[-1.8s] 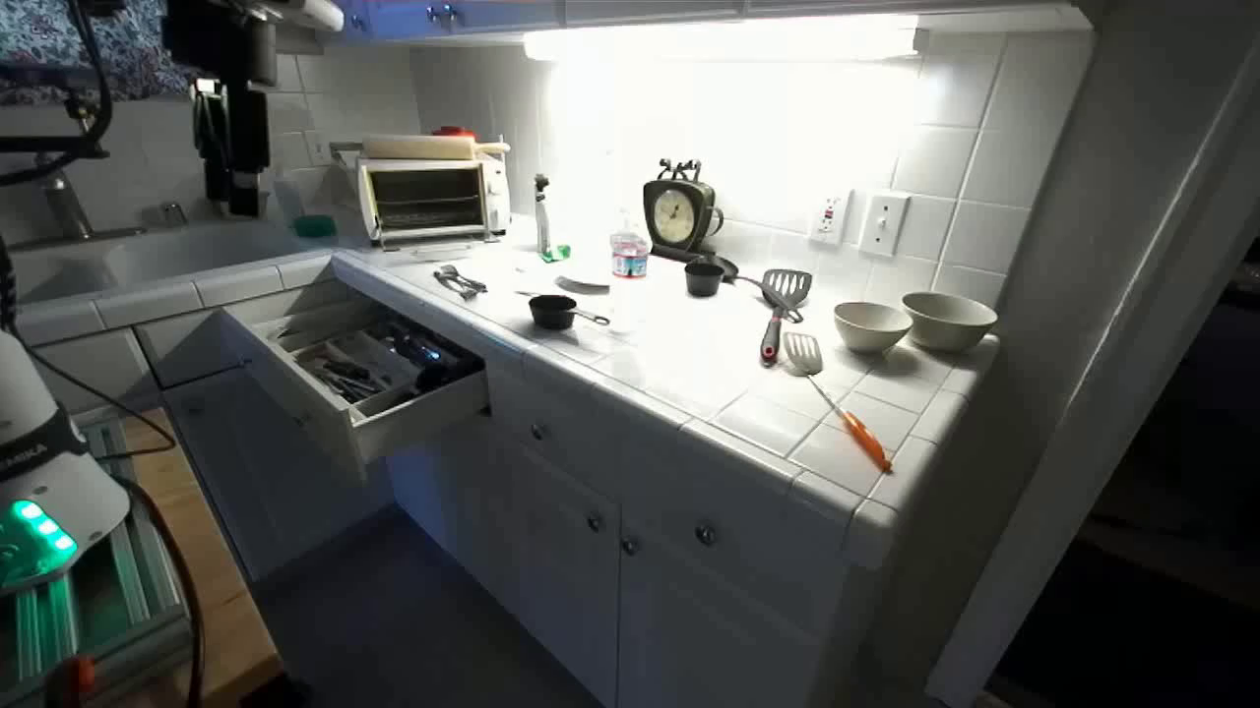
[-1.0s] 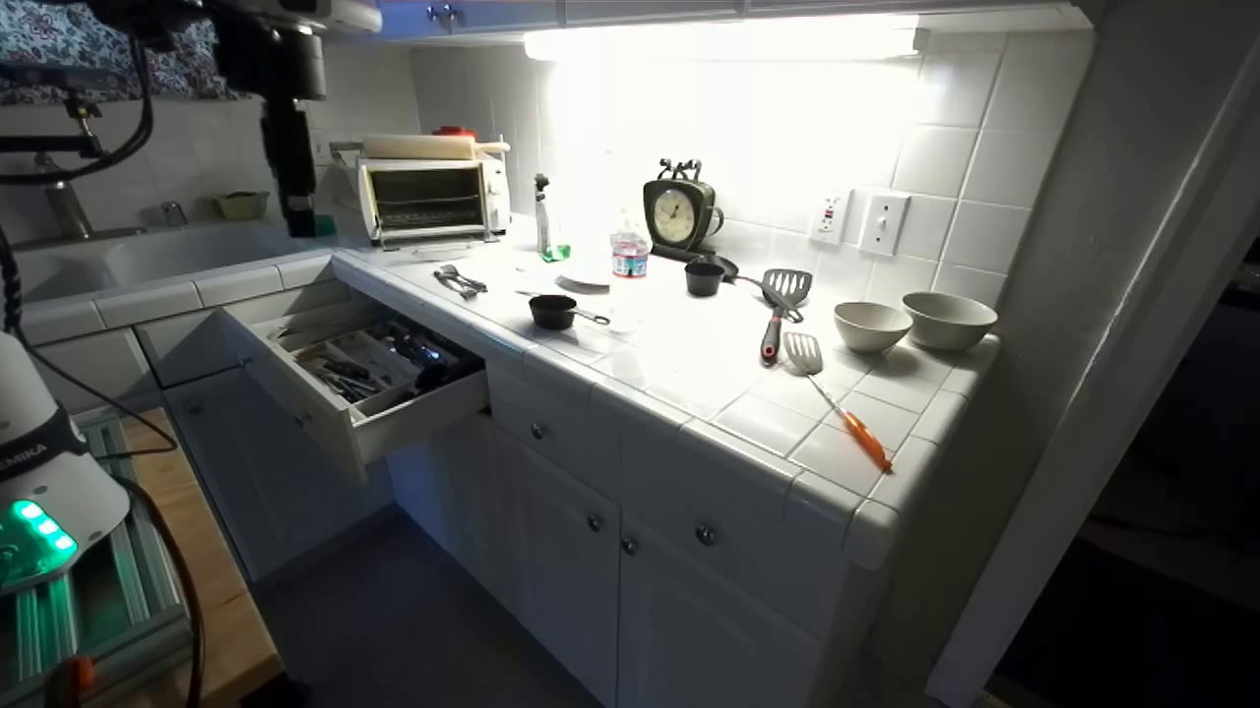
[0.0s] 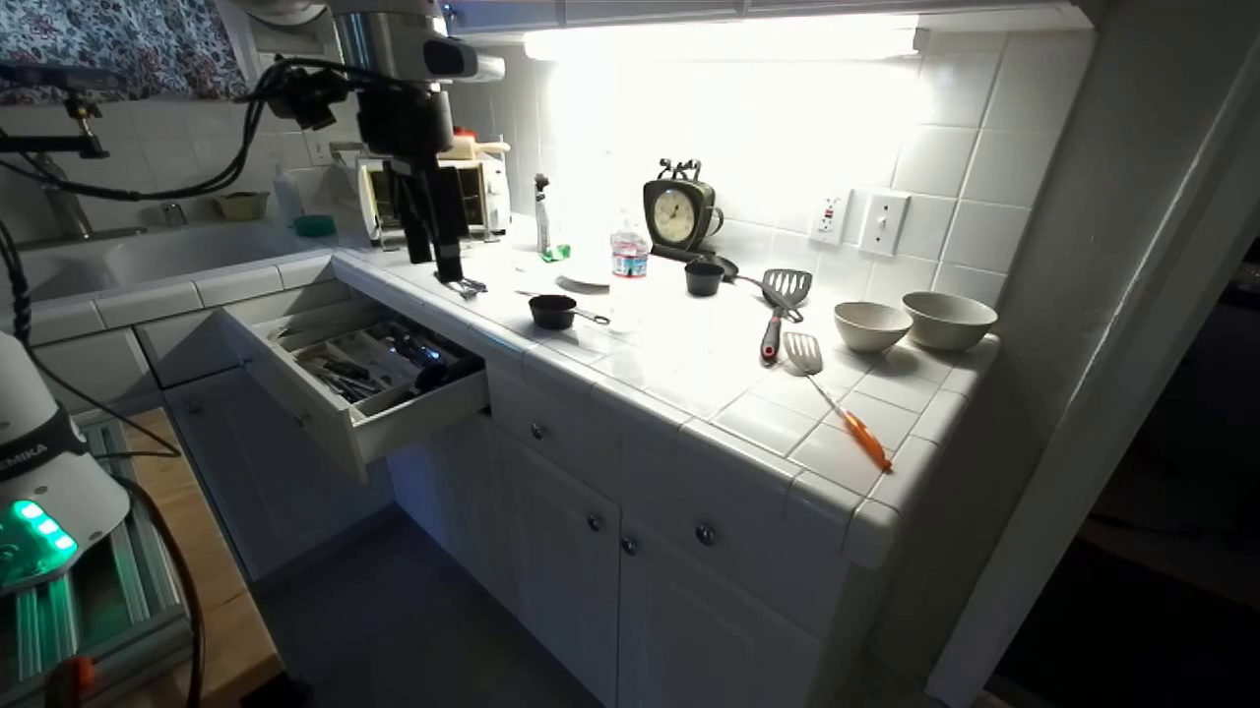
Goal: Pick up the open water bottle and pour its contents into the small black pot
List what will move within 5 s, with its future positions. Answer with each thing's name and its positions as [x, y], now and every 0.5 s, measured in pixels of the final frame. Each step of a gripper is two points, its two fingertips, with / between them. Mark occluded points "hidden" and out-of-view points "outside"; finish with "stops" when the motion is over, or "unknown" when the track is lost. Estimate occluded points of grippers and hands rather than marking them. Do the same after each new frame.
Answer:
gripper: [450, 282]/[424, 265] [518, 277]/[474, 270] [570, 260]/[512, 250] [580, 269]/[519, 254] [588, 259]/[525, 251] [623, 236]/[564, 242] [631, 244]/[573, 248] [639, 260]/[581, 262] [644, 265]/[590, 268] [647, 264]/[596, 268] [654, 264]/[604, 268]

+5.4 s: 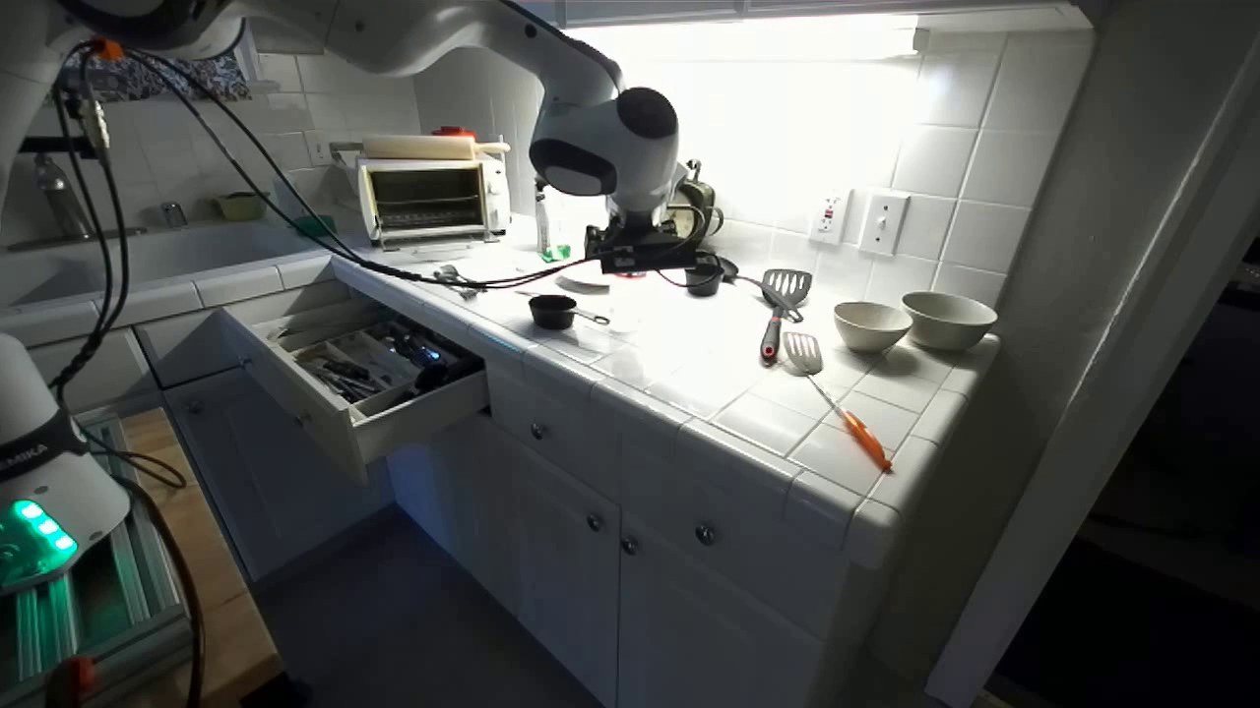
clear plastic water bottle: [630, 271] [630, 272] [630, 273] [629, 271] [628, 268] [608, 277] [586, 288] [589, 287] stops
gripper: [651, 264]/[603, 267] [643, 270]/[612, 272] [632, 271]/[626, 271] [635, 266]/[630, 266] [632, 261]/[627, 263] [603, 269]/[598, 270] [582, 277]/[577, 278] [577, 282]/[573, 282] [588, 275]/[585, 276] stops

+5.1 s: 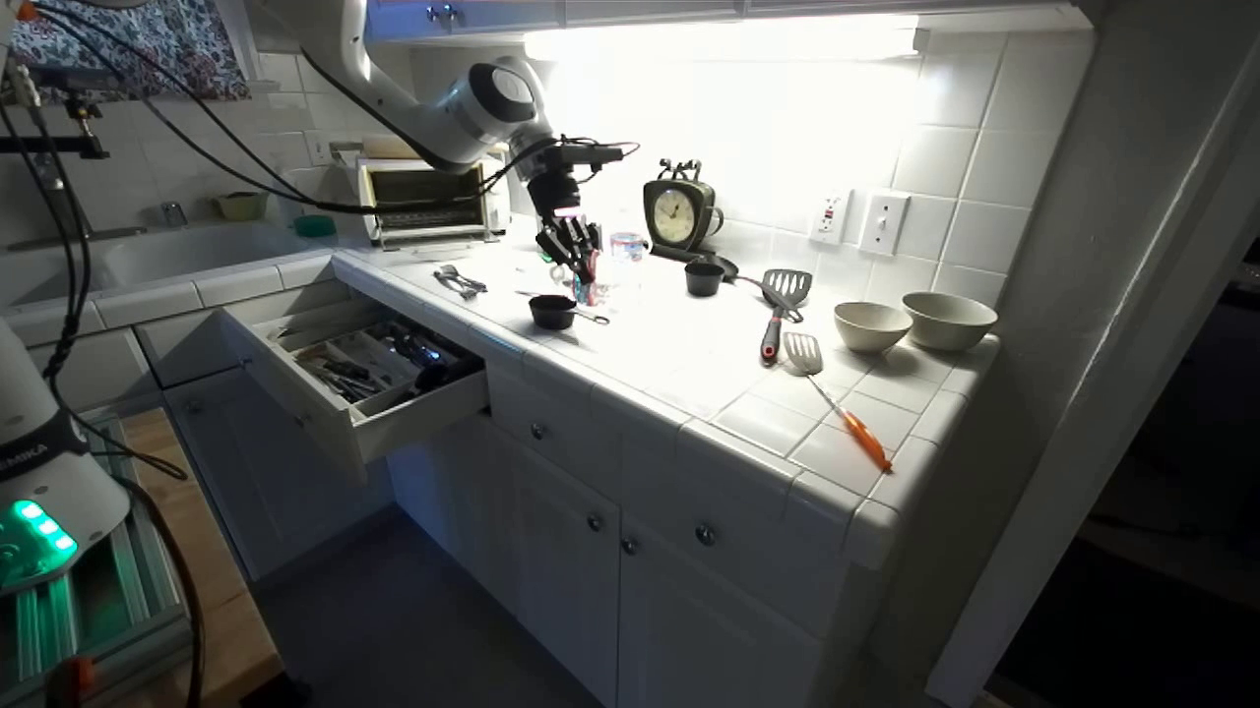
clear plastic water bottle: [598, 287] [600, 286] [602, 284] [603, 281] [605, 277] [607, 275] [607, 272] [608, 270] stops

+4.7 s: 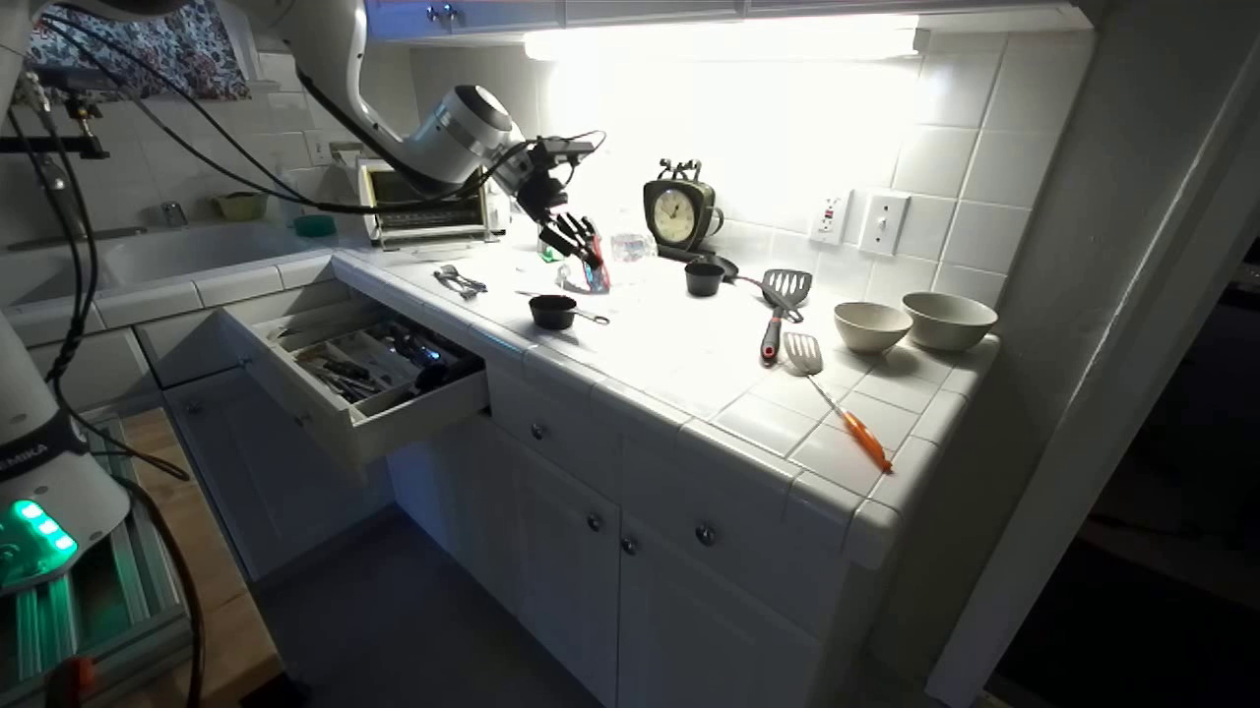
clear plastic water bottle: [610, 264] [610, 262] [610, 260] [610, 256] [606, 253] [602, 249] [602, 244] [602, 240] [601, 234] [599, 229] [596, 224]
gripper: [602, 264]/[599, 265] [601, 262]/[598, 263] [601, 262]/[599, 263] [602, 258]/[600, 259] [596, 260]/[594, 261] [594, 257]/[592, 257] [595, 251]/[593, 252] [595, 249]/[593, 249] [593, 242]/[591, 243] [592, 237]/[590, 238] [590, 231]/[588, 232]

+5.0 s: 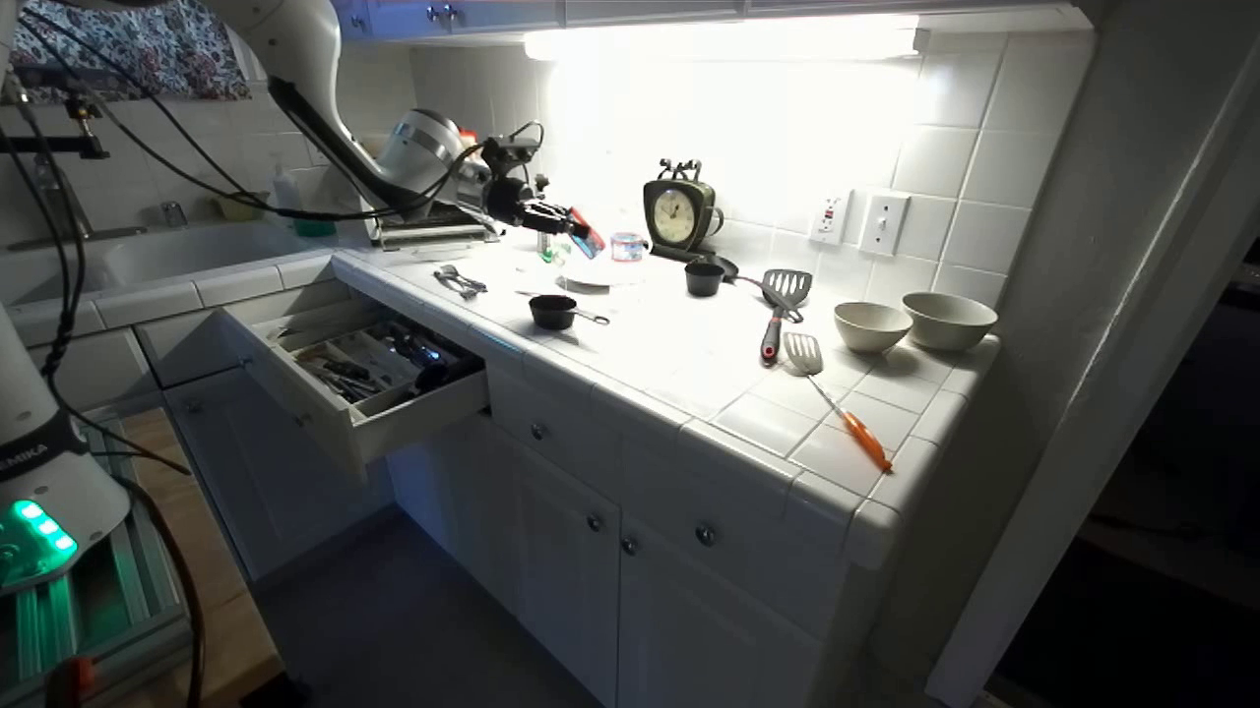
clear plastic water bottle: [596, 224] [595, 219] [593, 212] [591, 208] [591, 203] [588, 210] [578, 222] [571, 237] [582, 253] [602, 270] [613, 299]
gripper: [590, 231]/[588, 232] [587, 226]/[585, 227] [585, 221]/[583, 222] [583, 216]/[581, 217] [582, 208]/[580, 209] [582, 213]/[580, 214] [572, 227]/[569, 228] [564, 238]/[560, 240] [580, 252]/[575, 253] [599, 269]/[595, 271] [609, 292]/[604, 294]

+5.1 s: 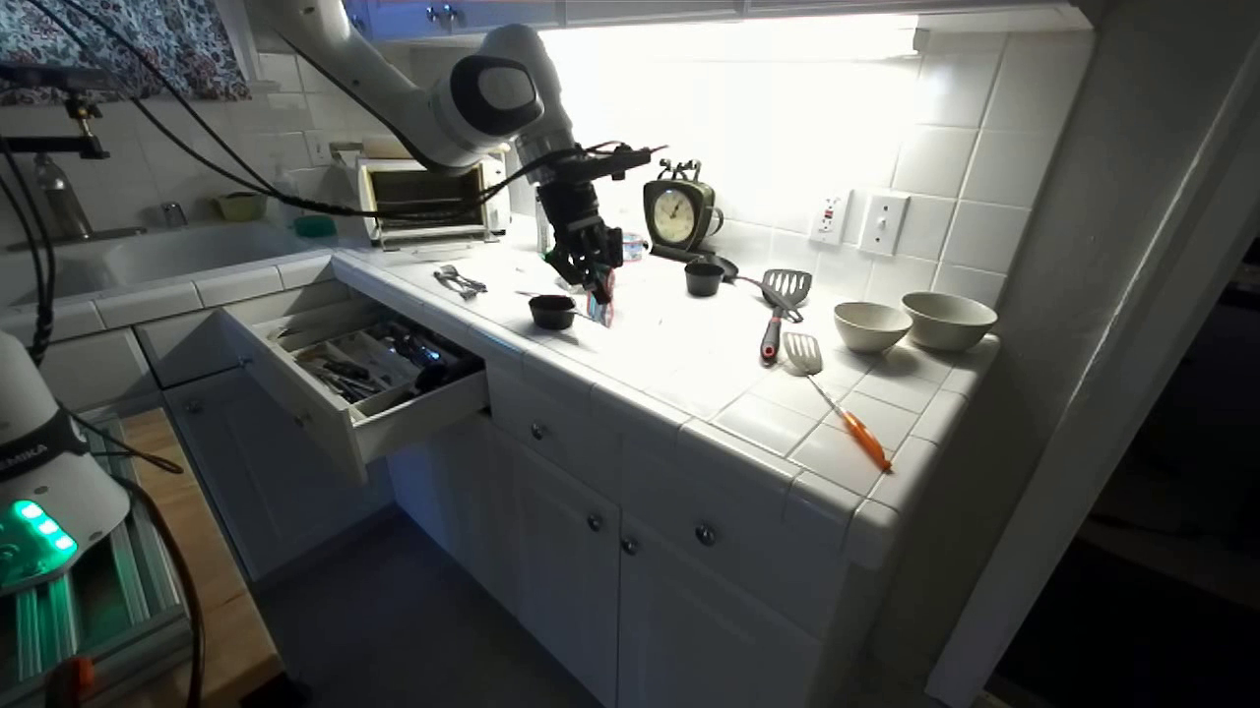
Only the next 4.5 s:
clear plastic water bottle: [614, 309] [635, 333] [644, 347] [650, 352] [654, 352] [663, 363] stops
gripper: [609, 302]/[605, 304] [628, 326]/[623, 328] [640, 342]/[636, 345] [642, 340]/[638, 343] [651, 337]/[635, 350] [660, 319]/[626, 347] [650, 301]/[607, 328] [595, 266]/[543, 279] [571, 235]/[518, 242] [549, 235]/[504, 229]

